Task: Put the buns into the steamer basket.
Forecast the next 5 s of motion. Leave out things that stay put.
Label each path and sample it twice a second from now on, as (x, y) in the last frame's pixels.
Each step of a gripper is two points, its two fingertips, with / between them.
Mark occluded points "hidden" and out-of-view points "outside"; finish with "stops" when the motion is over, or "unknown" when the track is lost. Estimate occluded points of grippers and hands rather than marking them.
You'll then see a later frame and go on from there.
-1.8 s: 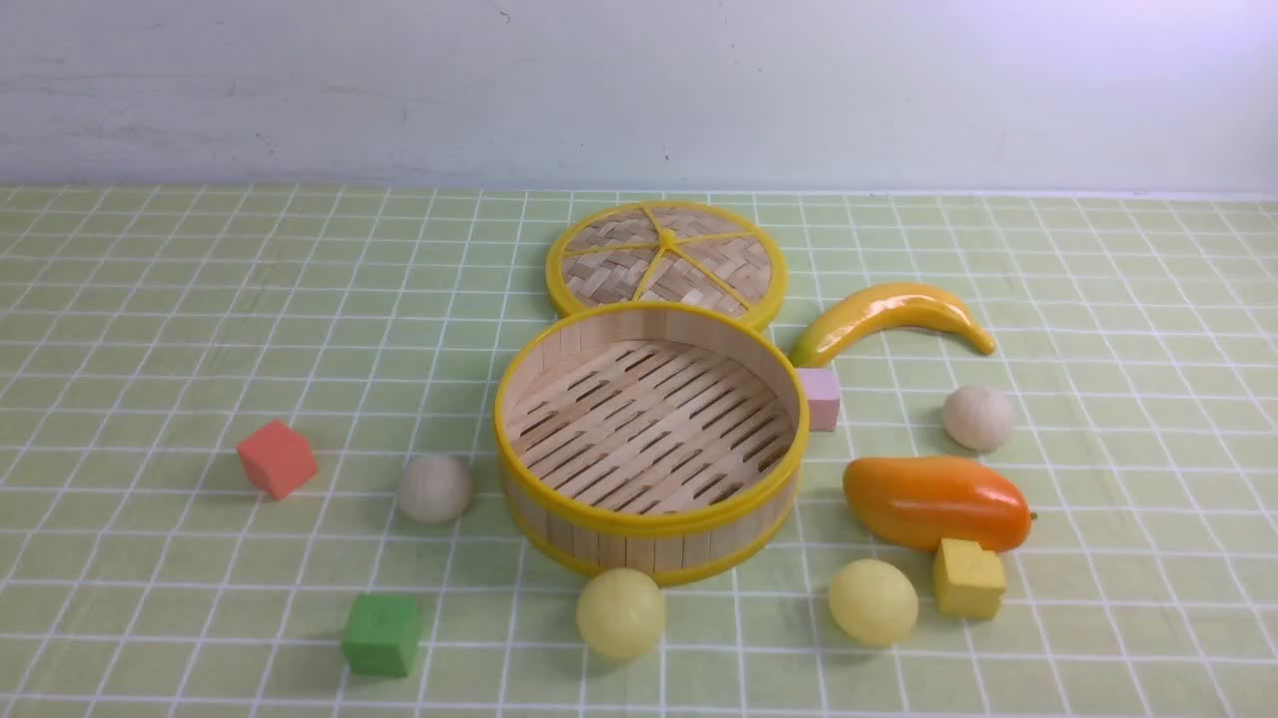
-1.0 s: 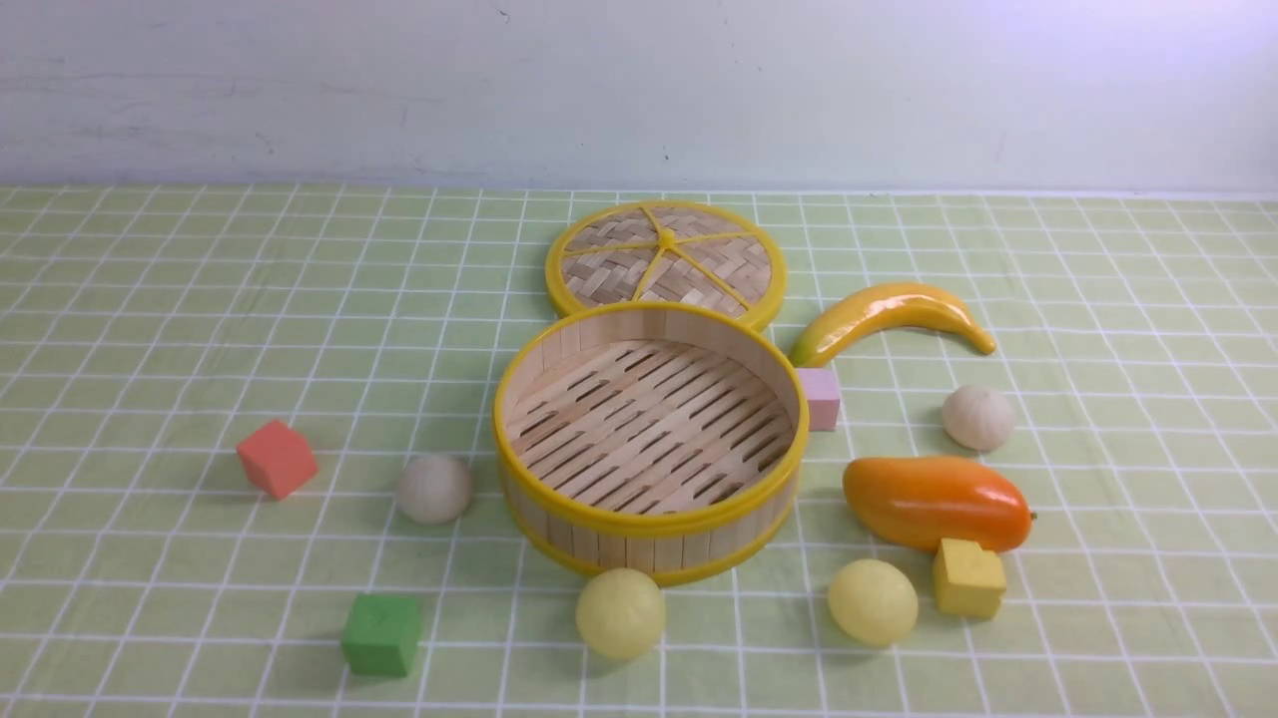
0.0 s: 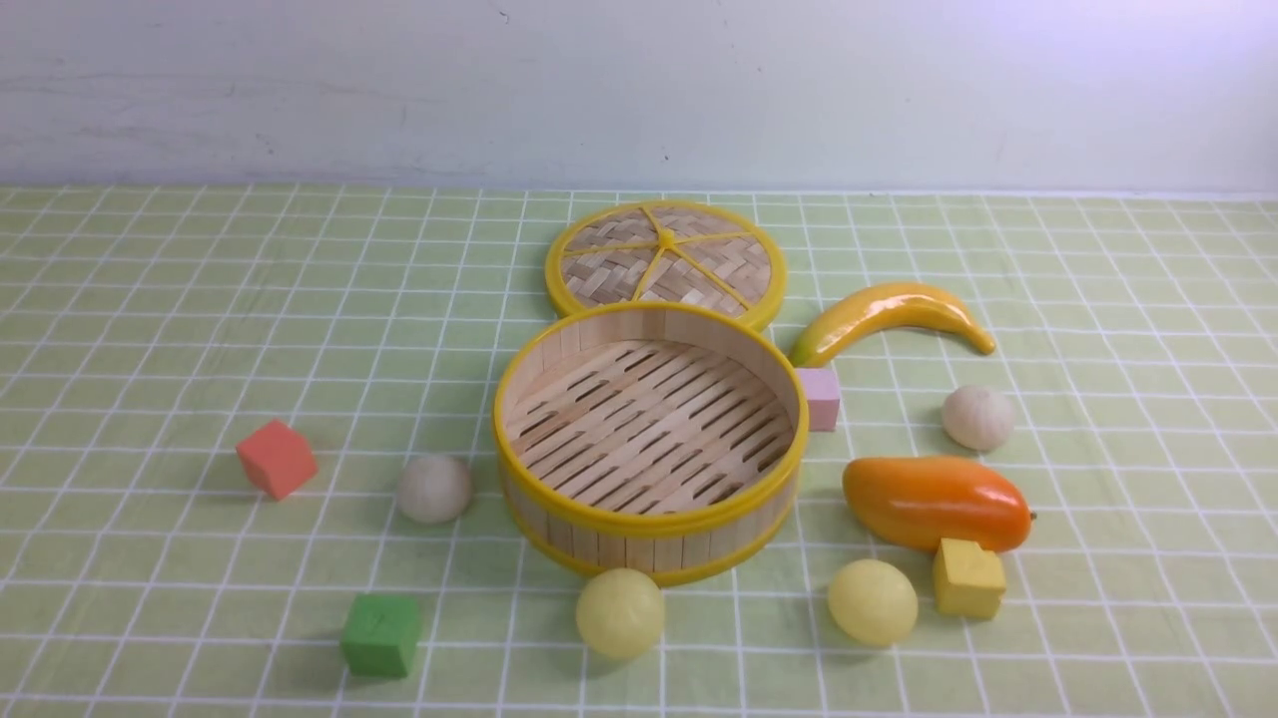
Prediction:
white bun: (433, 487) (433, 487) (433, 487) (433, 487) (433, 487) (444, 482) (498, 460) (551, 438) (583, 425) hidden hidden
robot's left gripper: outside (63, 596)/(73, 589) (181, 656)/(181, 656) (371, 583)/(371, 583) (428, 438)/(447, 441) (413, 456)/(457, 461) (434, 470)/(453, 472) (535, 333)/(535, 333) (570, 406)/(611, 414) (611, 496)/(633, 503) (619, 565)/(663, 583)

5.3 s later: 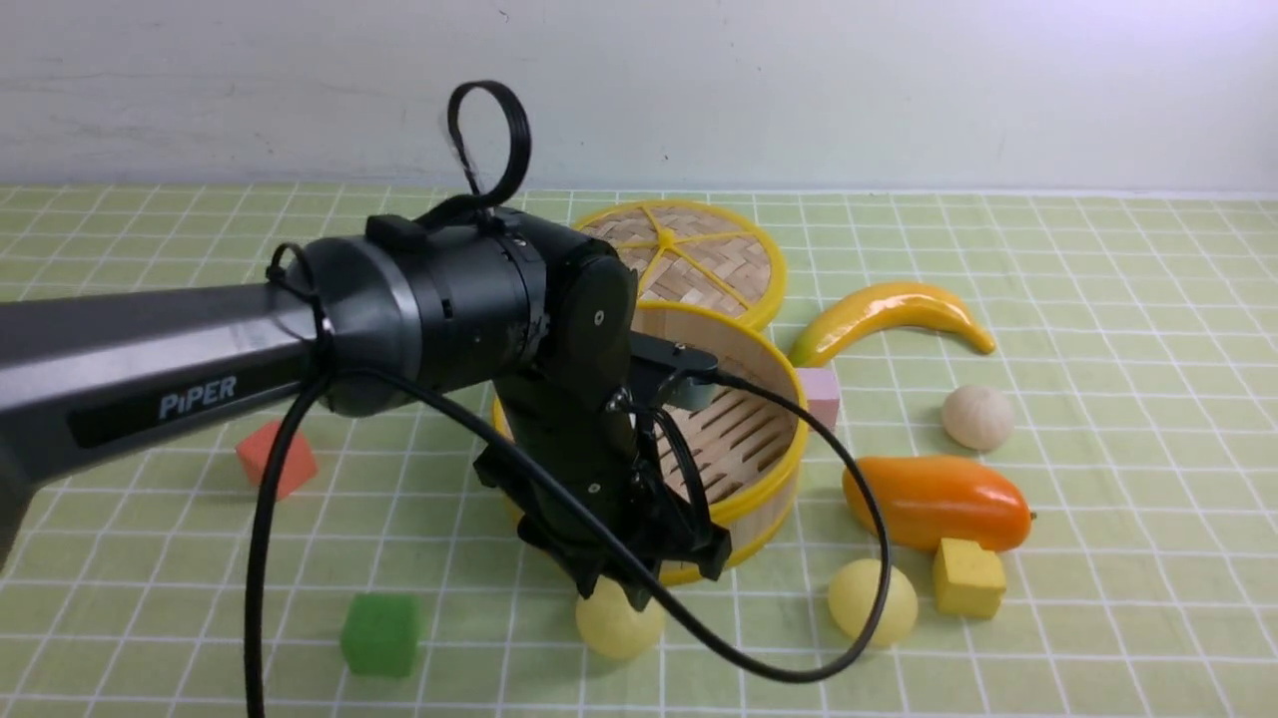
yellow bun: (621, 612) (622, 612) (633, 596) (654, 535) (648, 508) (642, 480) stops
robot's left gripper: (608, 574)/(655, 595) (622, 590)/(655, 605) (639, 590)/(639, 590) (665, 459)/(665, 459) (649, 463)/(657, 465) (606, 332)/(646, 341) (392, 423)/(392, 423) (239, 689)/(239, 689) outside outside outside
robot's right gripper: outside outside outside outside outside outside outside outside (1104, 579)/(1110, 578) (876, 583)/(919, 571) (850, 583)/(896, 572)

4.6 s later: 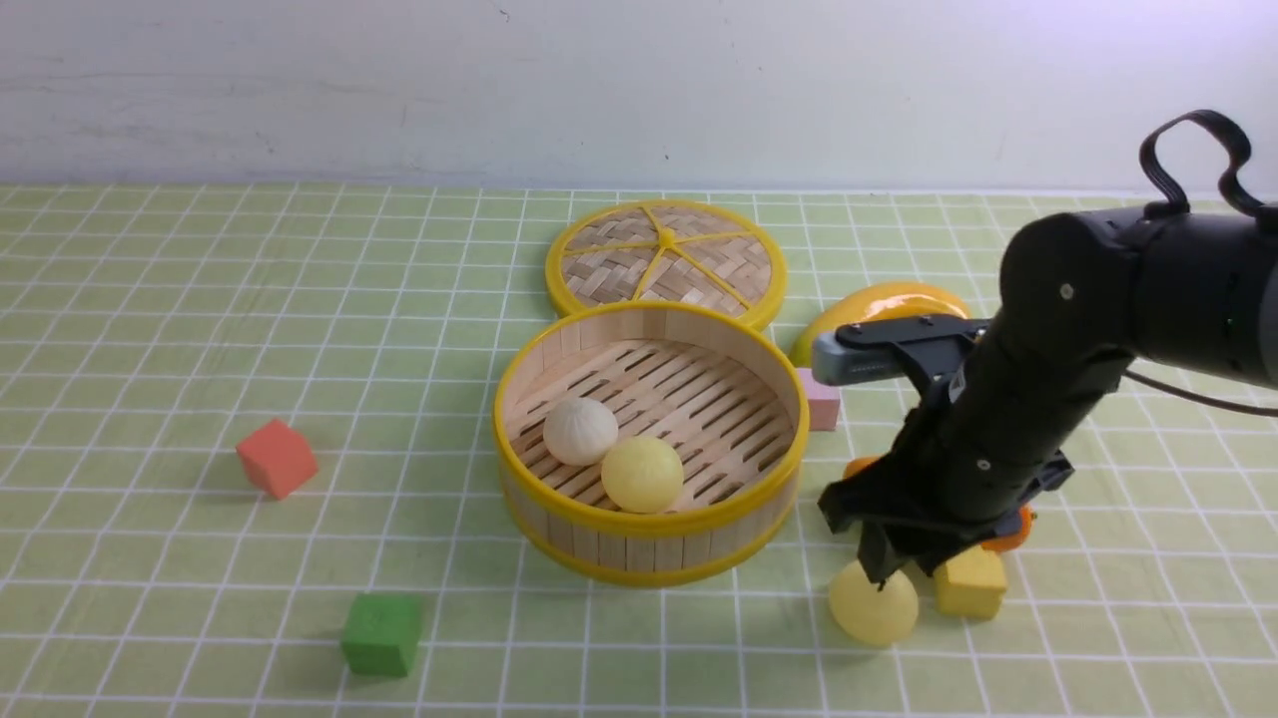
yellow bun: (873, 602) (875, 604) (827, 525) (747, 411) (742, 437) stops
white bun: hidden hidden hidden (978, 415) (978, 415) (978, 415) (978, 415) (978, 416) (904, 345) (754, 358) (665, 373)
robot's right gripper: (866, 571)/(912, 560) (854, 587)/(891, 579) (865, 511)/(868, 510) (738, 418)/(748, 416) (745, 367)/(814, 349) (975, 386)/(1024, 384) (963, 387)/(1008, 387) (970, 393)/(989, 392) (929, 329)/(932, 329) (670, 325)/(678, 324) (633, 298)/(692, 290)

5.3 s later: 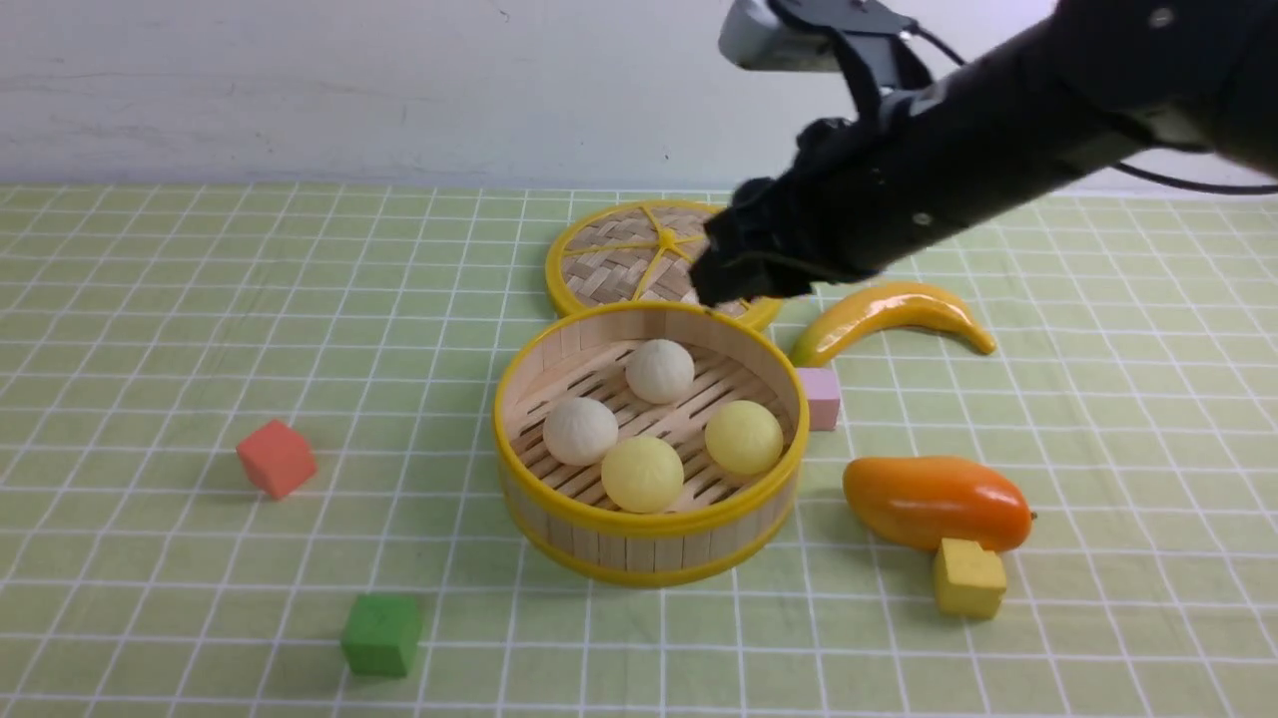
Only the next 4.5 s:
robot's left gripper: outside outside outside outside outside outside (73, 665)/(77, 665) outside stops
robot's right gripper: (701, 287)/(739, 279) (1049, 504)/(1049, 504) (1275, 544)/(1275, 544) outside outside stops

